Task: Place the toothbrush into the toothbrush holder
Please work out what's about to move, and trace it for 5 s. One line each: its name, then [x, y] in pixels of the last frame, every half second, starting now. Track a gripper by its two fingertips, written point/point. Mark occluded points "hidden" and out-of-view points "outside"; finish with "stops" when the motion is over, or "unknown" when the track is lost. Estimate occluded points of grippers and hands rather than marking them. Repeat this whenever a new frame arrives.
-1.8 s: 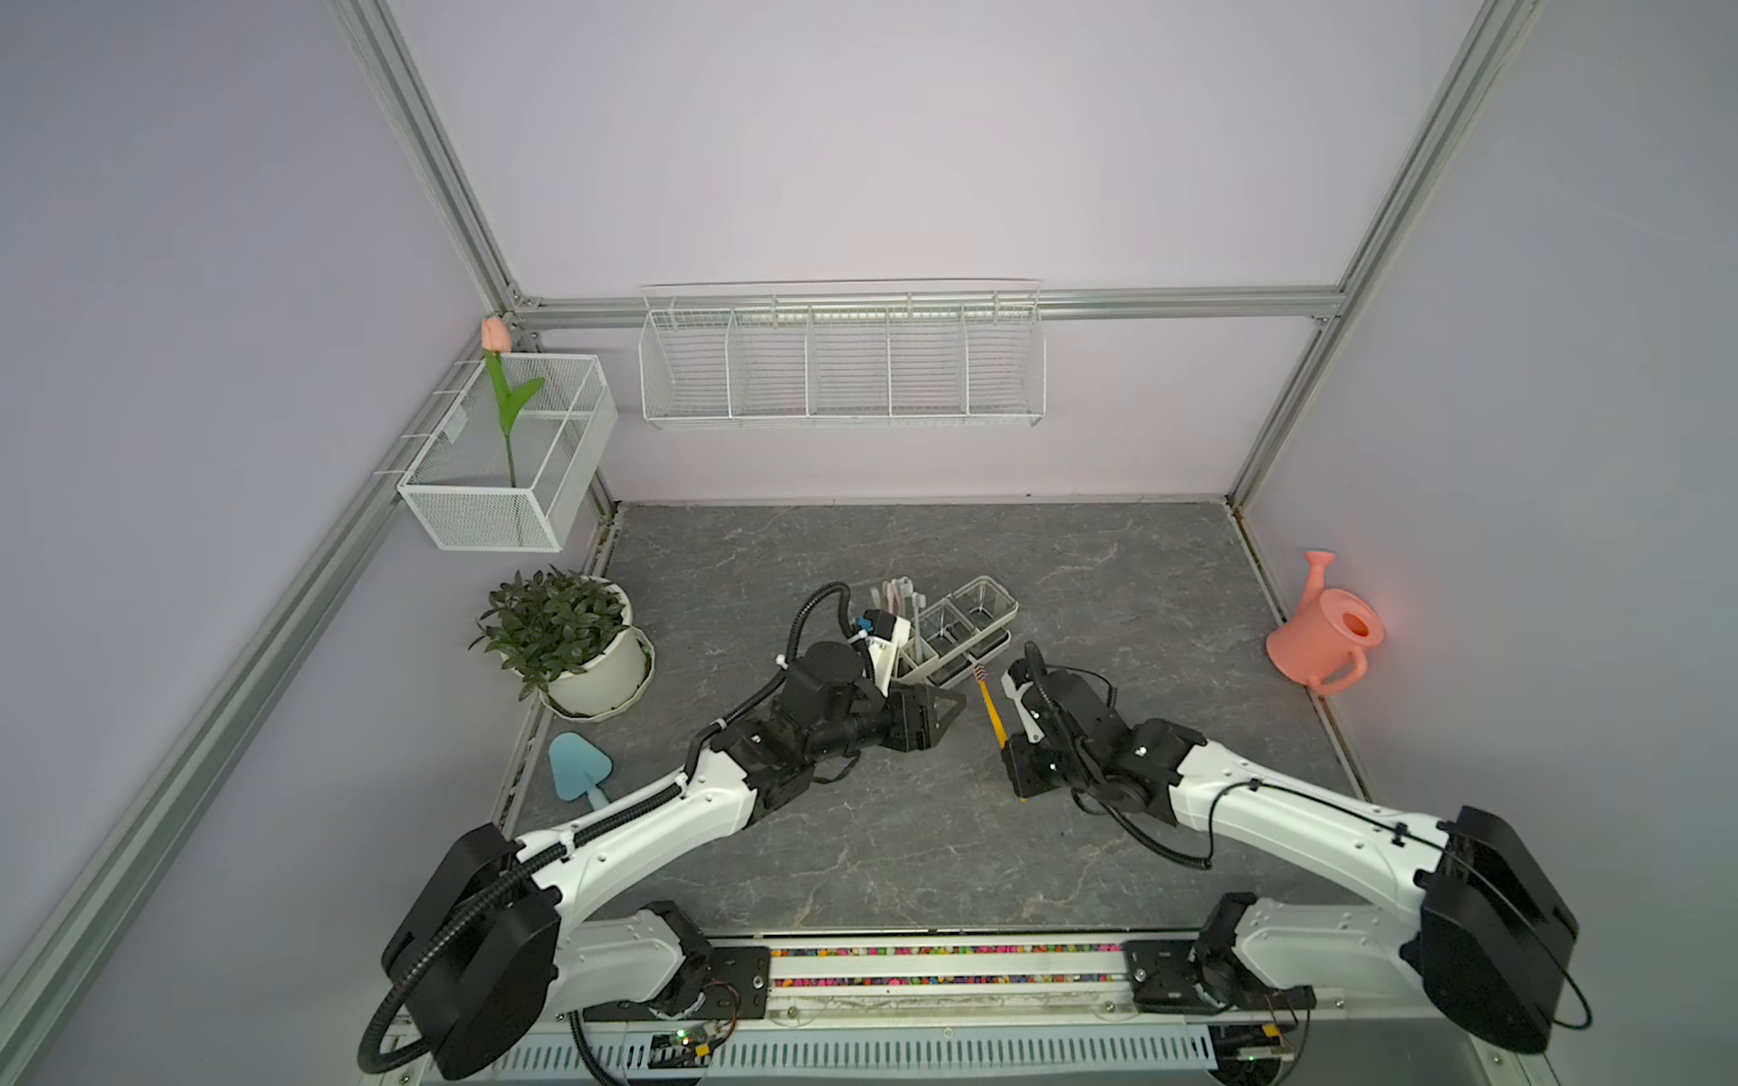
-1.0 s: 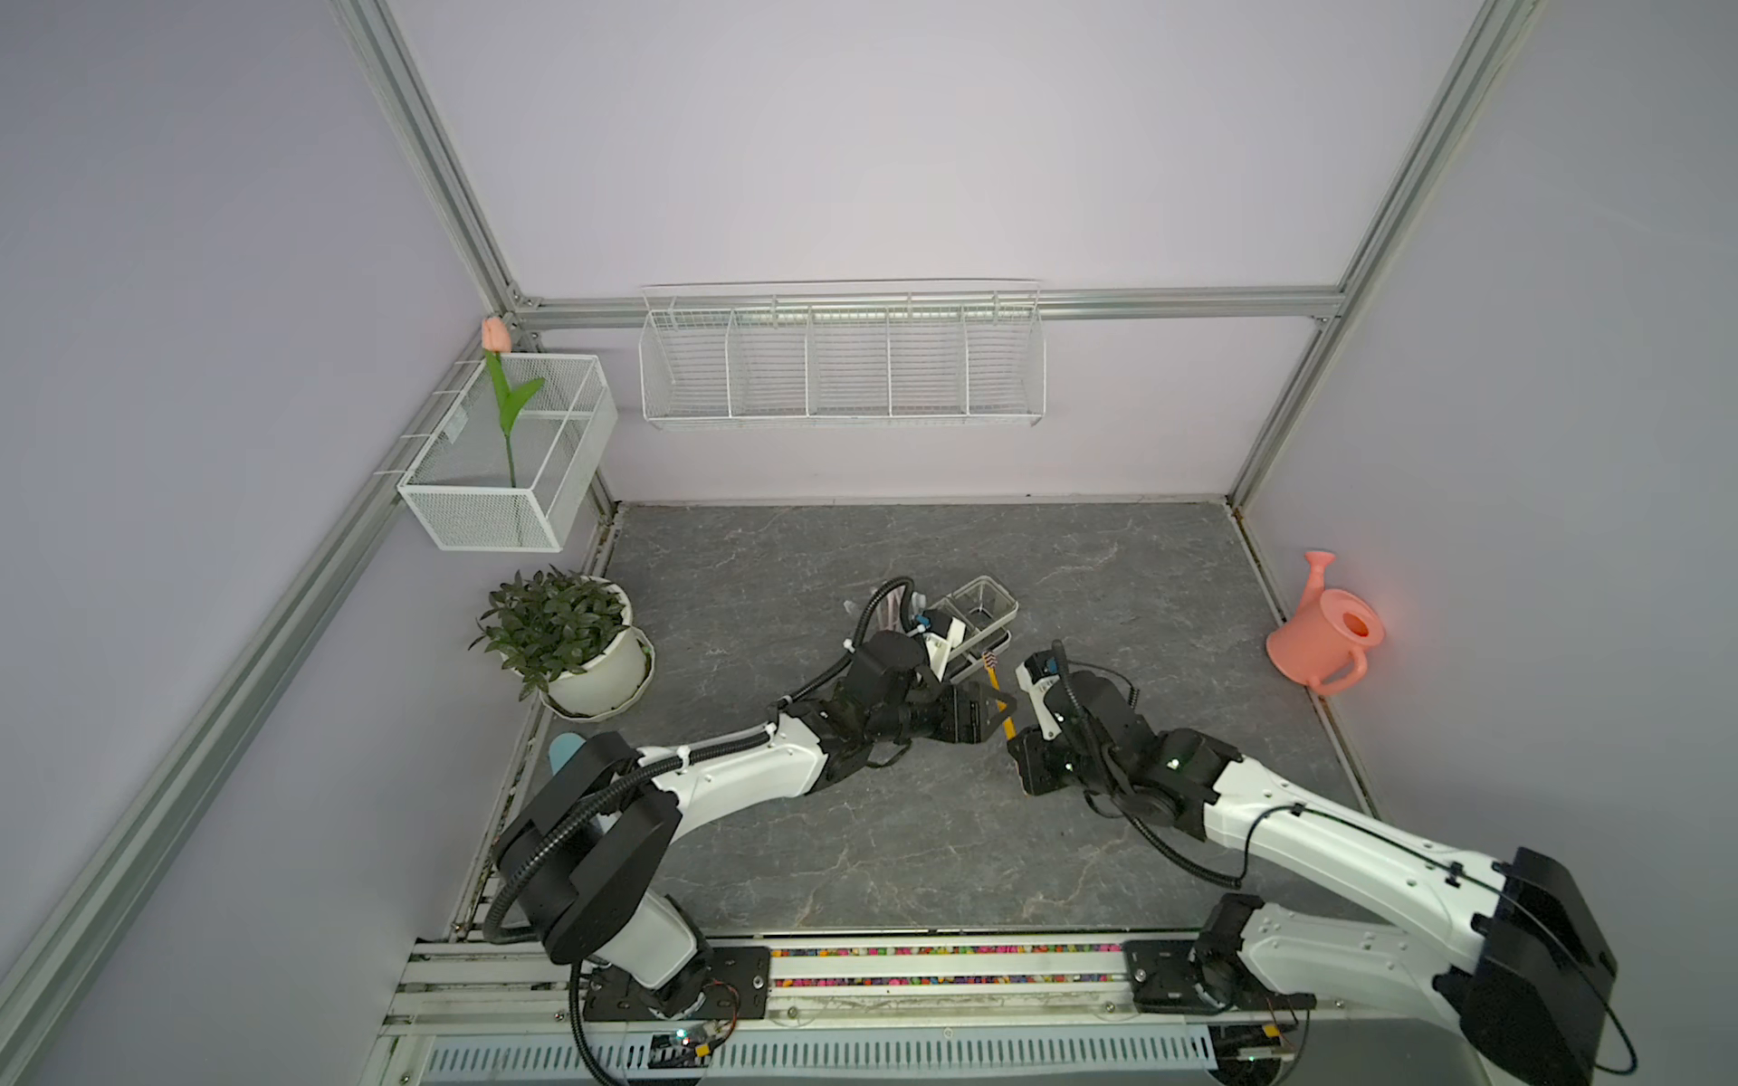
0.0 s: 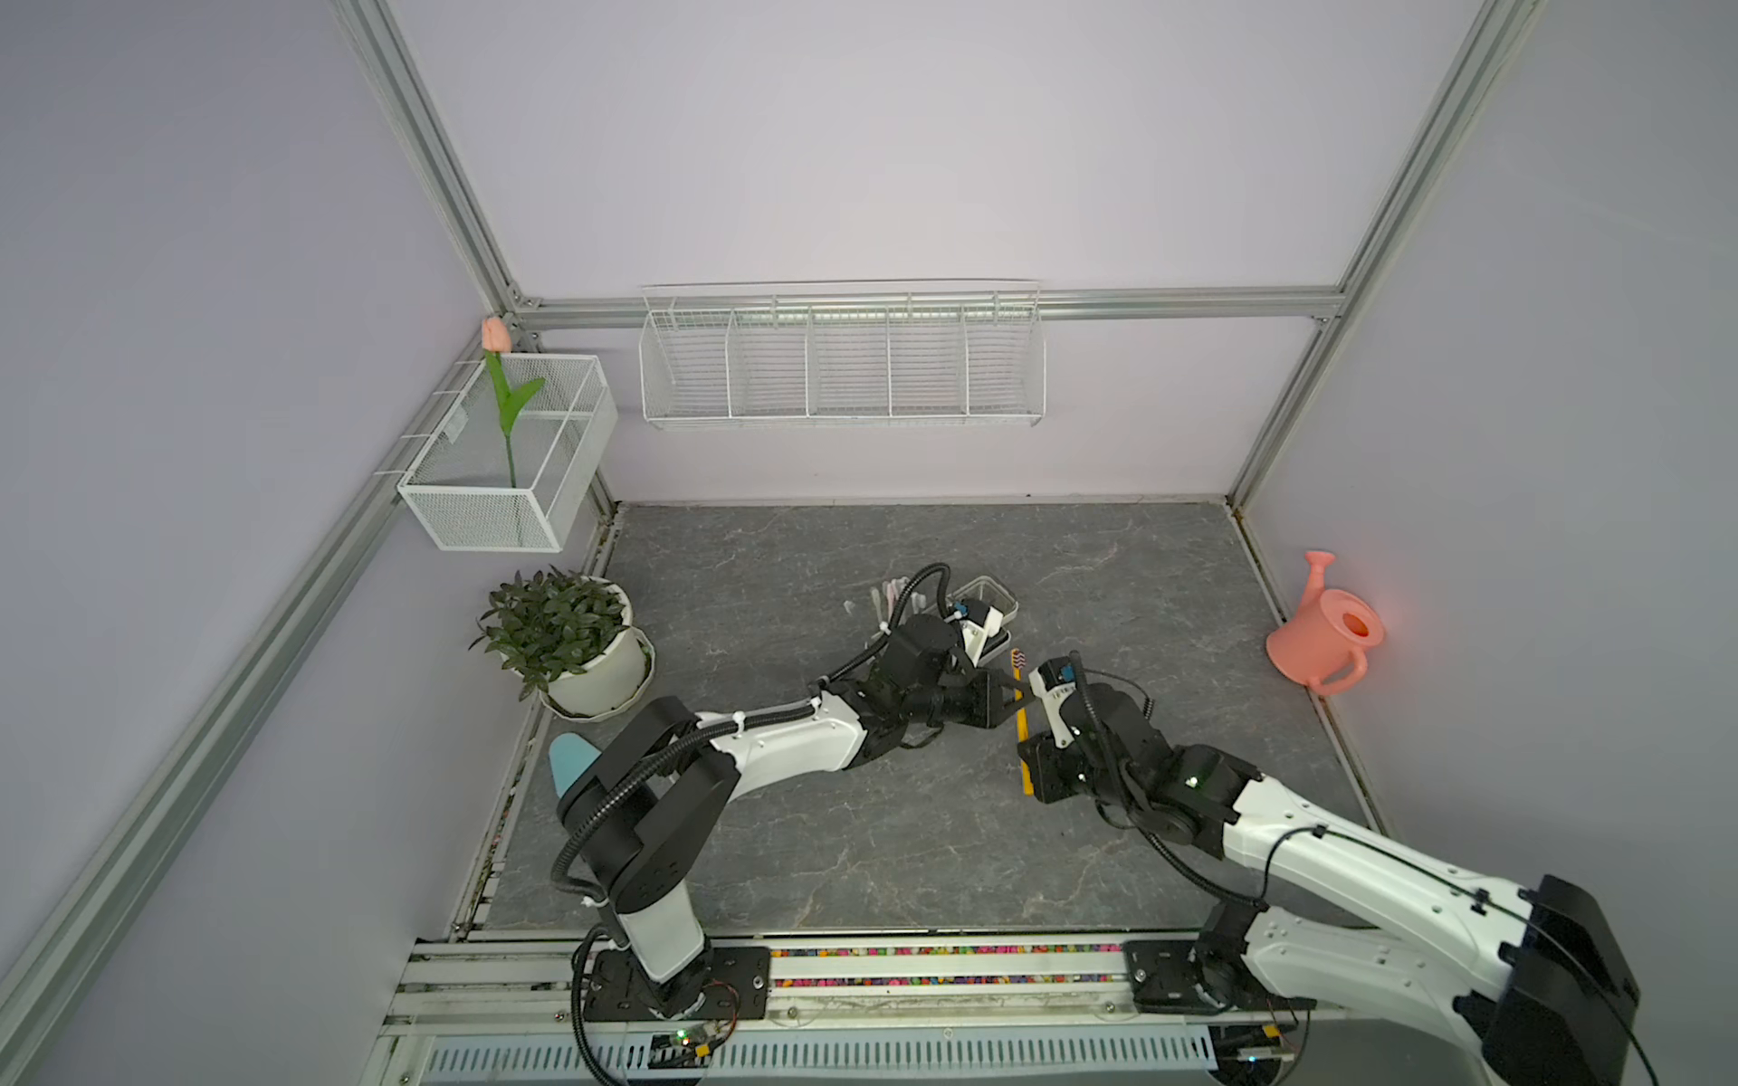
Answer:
yellow toothbrush: [1021, 725] [1013, 719] [1000, 697] [968, 666] [928, 651] [914, 649] [912, 653] hidden hidden hidden hidden
left gripper: [1029, 695]/[1021, 681] [1023, 693]/[1017, 681] [1010, 673]/[1003, 662] [974, 648]/[965, 639] [937, 635]/[926, 629] [924, 633]/[914, 627] [925, 641]/[915, 636] [931, 649]/[921, 643] stops
right gripper: [1018, 755]/[1029, 744] [1016, 757]/[1035, 740] [1037, 751]/[1060, 738] [1059, 748]/[1084, 740] stops

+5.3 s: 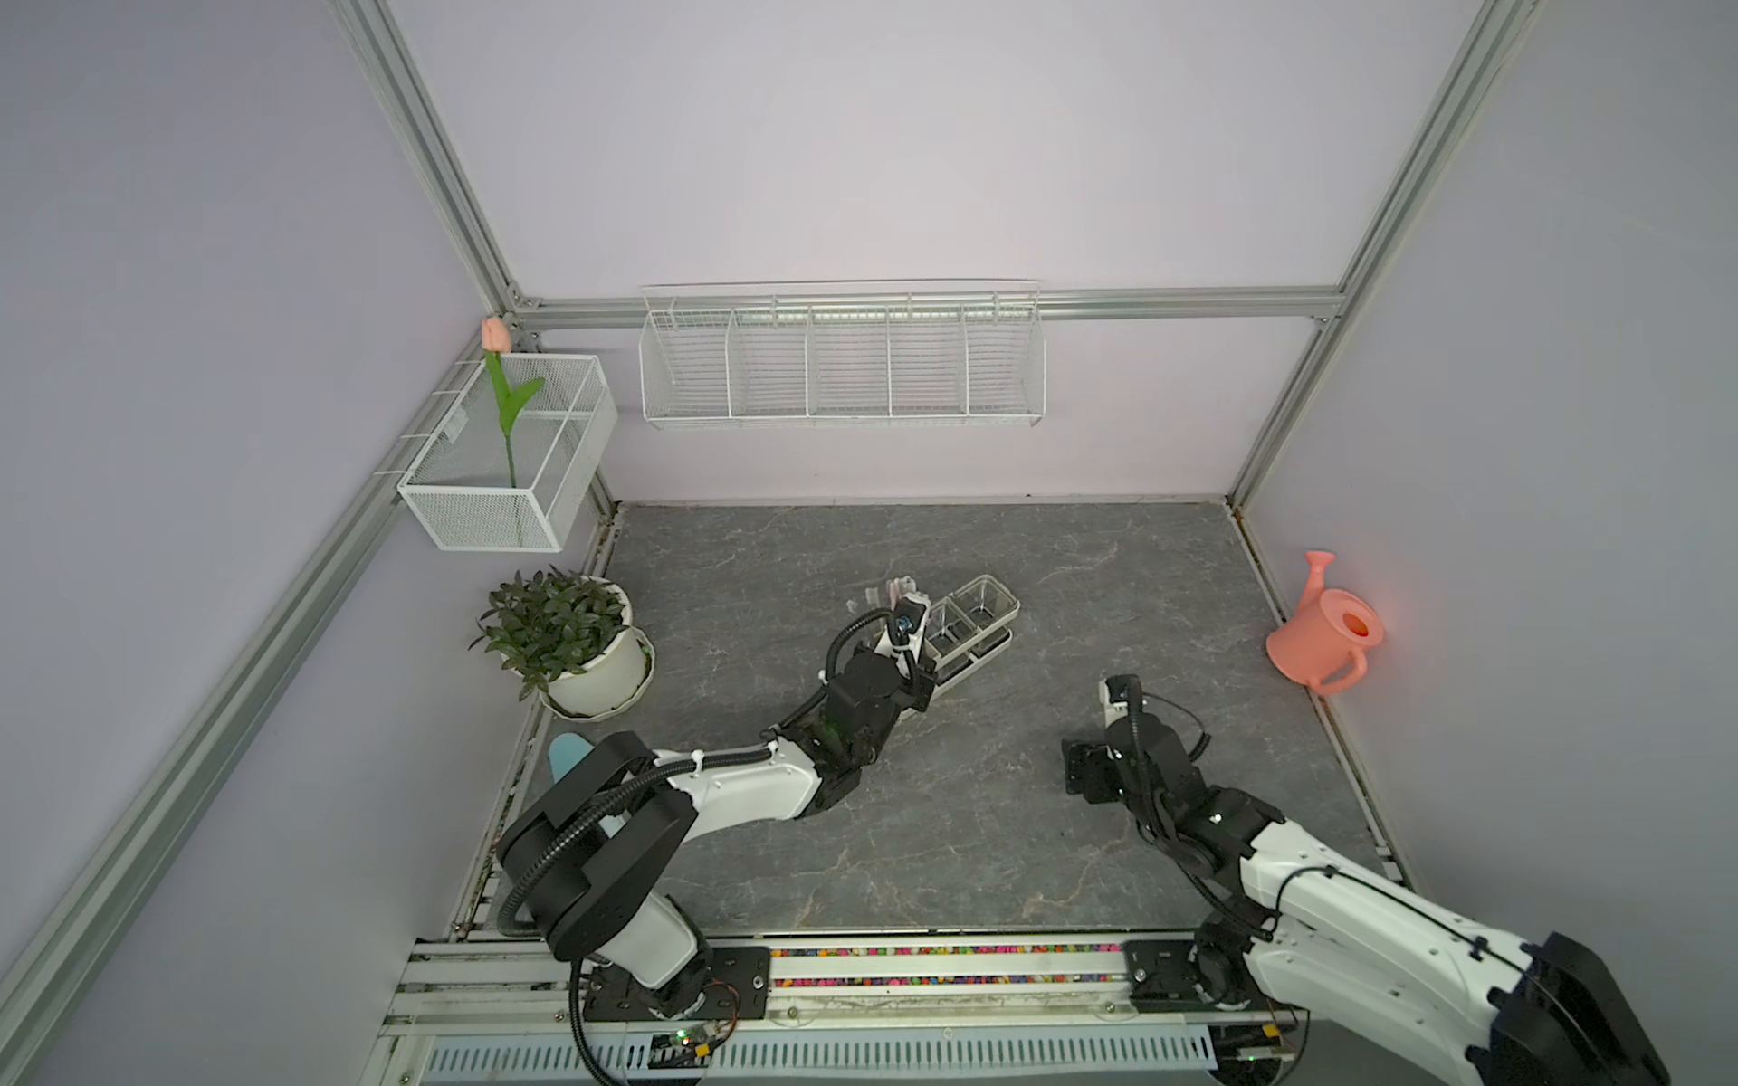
left gripper: [931, 657]/[921, 652] [931, 657]/[921, 652] [937, 662]/[926, 657] [939, 667]/[928, 662] [940, 670]/[929, 665] [944, 675]/[931, 667] [947, 676]/[931, 668] [954, 670]/[927, 657] [931, 652]/[898, 643] [899, 632]/[864, 630] [867, 612]/[830, 616]

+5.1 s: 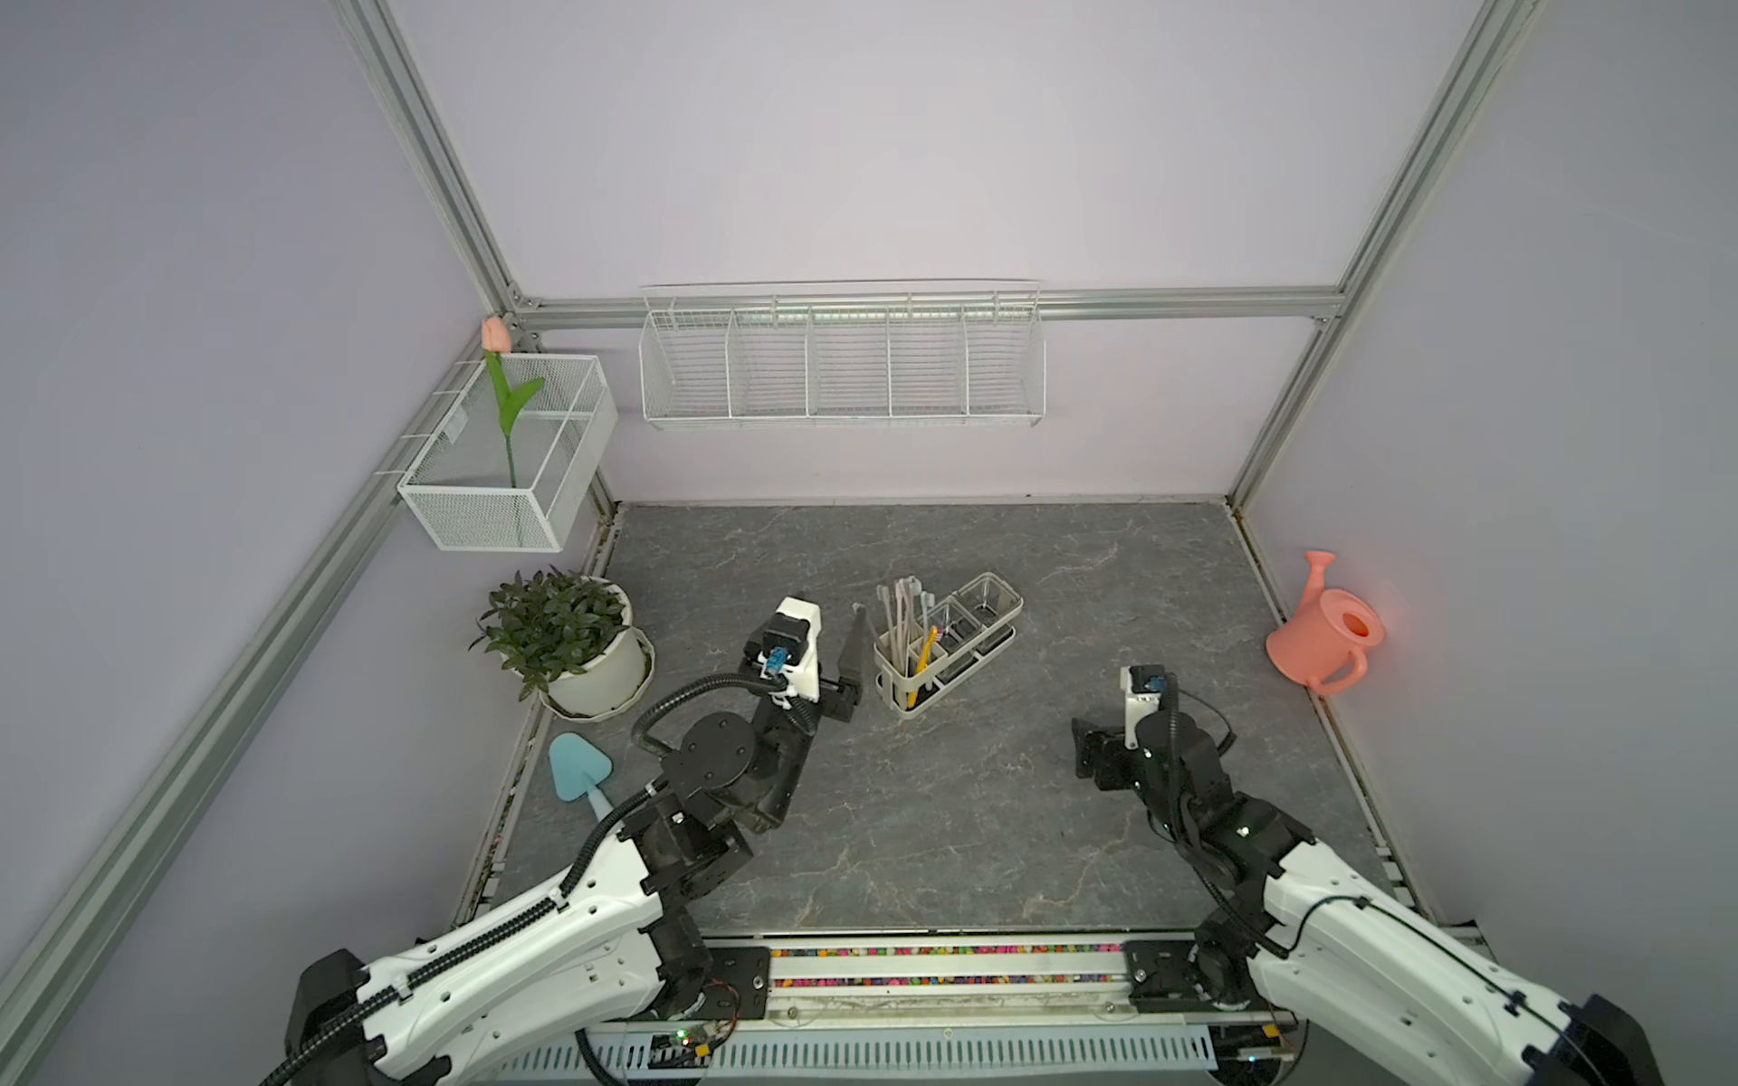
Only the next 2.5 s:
left gripper: [861, 608]/[823, 614] [808, 619]/[771, 618] [756, 629]/[720, 623] [716, 637]/[681, 627] stops
right gripper: [1073, 725]/[1100, 722] [1103, 697]/[1131, 695] [1133, 669]/[1162, 668] [1154, 648]/[1184, 648] [1140, 657]/[1173, 660] [1132, 652]/[1165, 657]

